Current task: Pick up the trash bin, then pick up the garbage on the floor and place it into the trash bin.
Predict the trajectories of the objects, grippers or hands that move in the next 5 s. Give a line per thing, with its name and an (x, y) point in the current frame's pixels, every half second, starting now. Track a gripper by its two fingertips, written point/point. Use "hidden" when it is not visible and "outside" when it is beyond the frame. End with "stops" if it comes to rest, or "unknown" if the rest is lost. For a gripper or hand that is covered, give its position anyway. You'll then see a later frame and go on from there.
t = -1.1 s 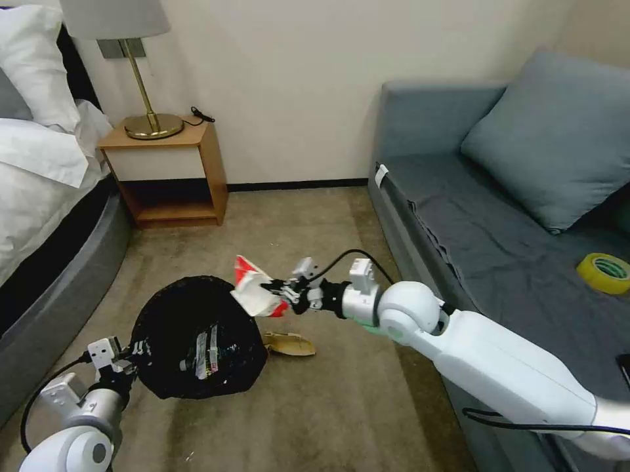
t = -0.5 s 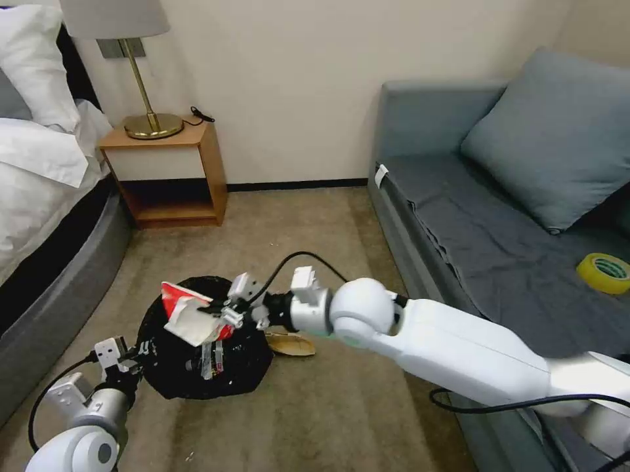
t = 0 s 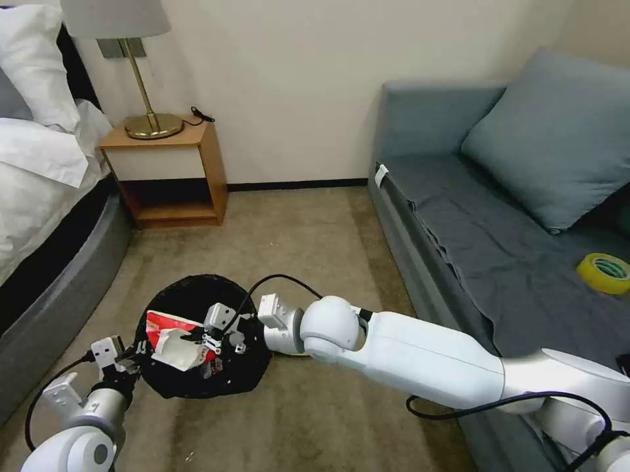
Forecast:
trash bin with black liner: (203, 336) (200, 336) (175, 338) (163, 338) (143, 340) (142, 339) (144, 340) (146, 340) (156, 340) (168, 340) (179, 340)
red and white paper wrapper: (178, 340) (199, 350) (179, 349) (170, 349) (153, 351) (153, 349) (154, 350) (156, 350) (164, 350) (176, 350) (186, 350)
crumpled brown paper bag: (287, 344) (287, 344) (287, 344) (287, 344) (287, 344) (287, 344) (287, 344) (286, 339) (289, 288) (252, 248) (179, 275)
robot's left gripper: (152, 332)/(153, 331) (149, 332)/(150, 331) (124, 337)/(125, 336) (112, 335)/(113, 335) (84, 340)/(86, 339) (83, 340)/(85, 339) (86, 340)/(88, 339) (88, 340)/(90, 340) (97, 339)/(99, 338) (114, 337)/(115, 337) (123, 338)/(125, 337)
robot's right gripper: (187, 337)/(187, 337) (195, 331)/(189, 345) (230, 274)/(210, 306) (293, 312)/(270, 335) (308, 329)/(289, 352) (313, 331)/(294, 353) (309, 338)/(297, 352) (306, 344)/(303, 346) (309, 308)/(309, 308) (296, 247)/(296, 247) (211, 284)/(211, 284)

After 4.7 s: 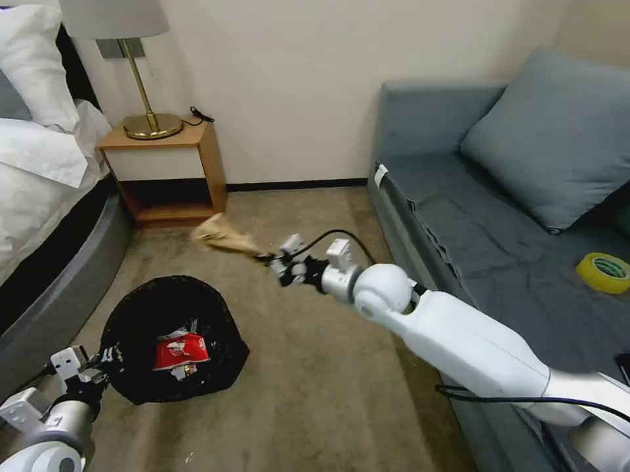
trash bin with black liner: (173, 340) (183, 339) (190, 338) (196, 335) (198, 338) (203, 346) (209, 356) (206, 361) (211, 351) stops
red and white paper wrapper: (181, 350) (189, 350) (195, 348) (200, 346) (205, 349) (212, 359) (218, 369) (216, 373) (215, 362) (214, 355) (213, 356)
crumpled brown paper bag: (226, 237) (147, 300) (156, 317) (172, 334) (189, 348) (197, 358) (204, 368) (201, 373) (200, 362) stops
robot's left gripper: (118, 338)/(120, 337) (127, 337)/(129, 336) (136, 333)/(137, 332) (143, 332)/(145, 331) (144, 332)/(145, 332) (144, 342)/(146, 341) (159, 364)/(160, 363) (157, 368)/(158, 367) (150, 370)/(155, 366) (123, 341)/(150, 330) (131, 315)/(184, 307)
robot's right gripper: (273, 252)/(273, 252) (193, 307)/(193, 307) (196, 344)/(196, 344) (209, 333)/(203, 342) (235, 307)/(213, 334) (297, 255)/(266, 286) (421, 235)/(375, 253) (447, 281)/(398, 292) (451, 291)/(400, 301) (453, 293)/(402, 301) (473, 299)/(418, 304)

